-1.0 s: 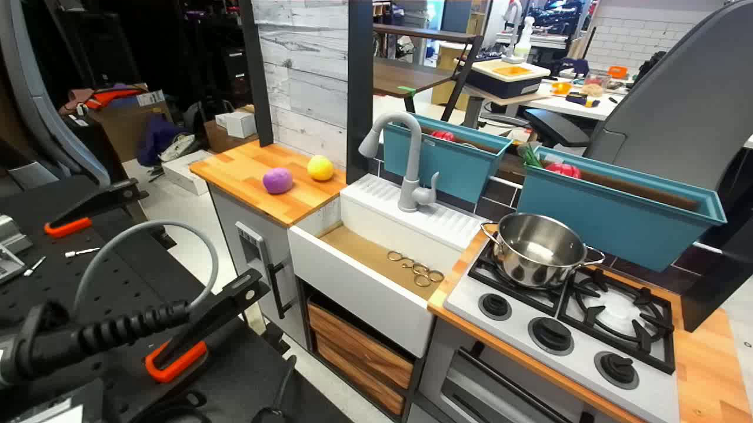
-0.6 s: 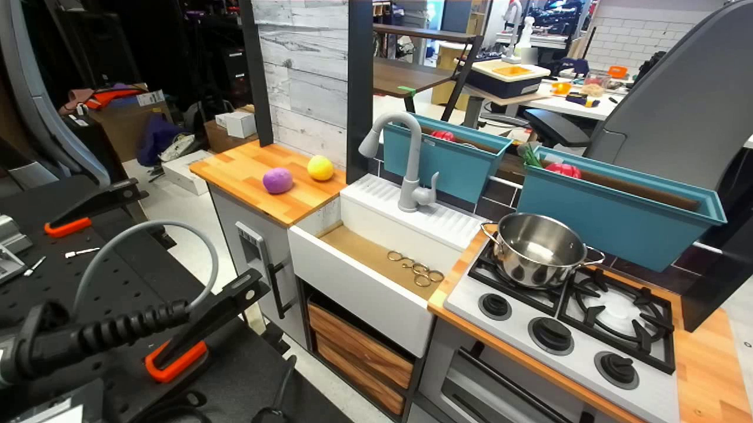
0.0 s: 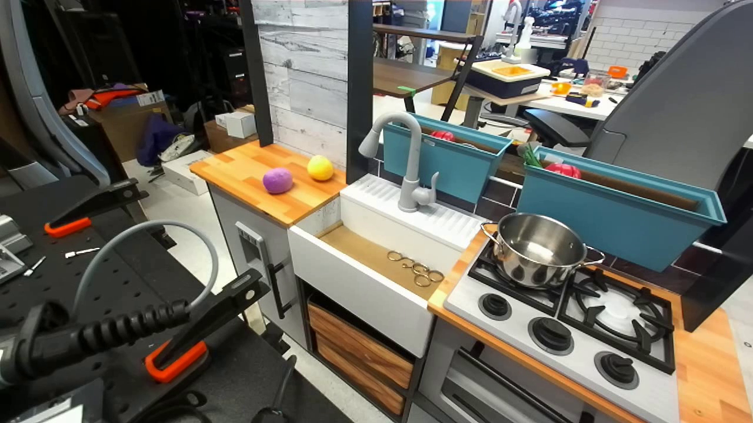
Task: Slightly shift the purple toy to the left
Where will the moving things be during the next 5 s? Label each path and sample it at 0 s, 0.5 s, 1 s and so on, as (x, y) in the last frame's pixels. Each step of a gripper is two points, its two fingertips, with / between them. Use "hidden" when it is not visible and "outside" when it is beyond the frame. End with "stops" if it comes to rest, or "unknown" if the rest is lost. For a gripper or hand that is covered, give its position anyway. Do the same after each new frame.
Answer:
purple plush toy: (278, 181) (278, 181) (278, 181) (278, 181) (278, 181) (278, 181) (278, 181) (278, 181) (278, 181) (273, 175) (265, 164)
gripper: outside outside (88, 22)/(67, 33) (167, 98)/(142, 99) (261, 150)/(241, 148) (255, 163)/(243, 156) (269, 177)/(259, 170) (279, 176)/(270, 168) (281, 191)/(273, 181) (281, 194)/(276, 187) (276, 187)/(275, 186)

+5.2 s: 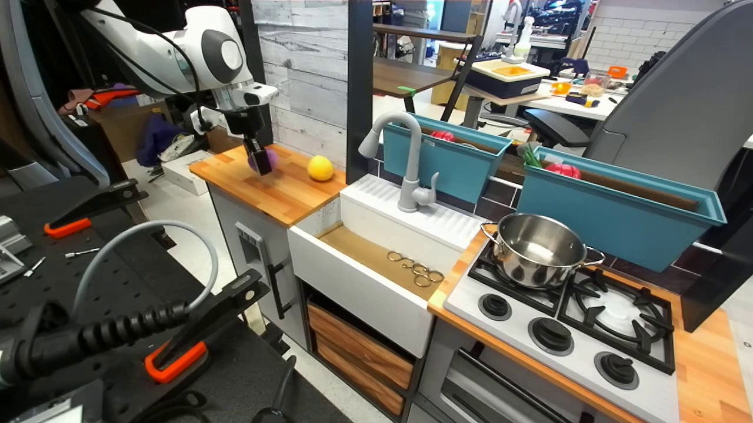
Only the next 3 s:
purple plush toy: (262, 160) (249, 163) (235, 166) stops
gripper: (266, 178)/(266, 178) (239, 168)/(239, 168) (233, 184)/(233, 184) (240, 182)/(235, 176) (238, 172)/(226, 164) (216, 142)/(196, 134) (202, 91)/(180, 84)

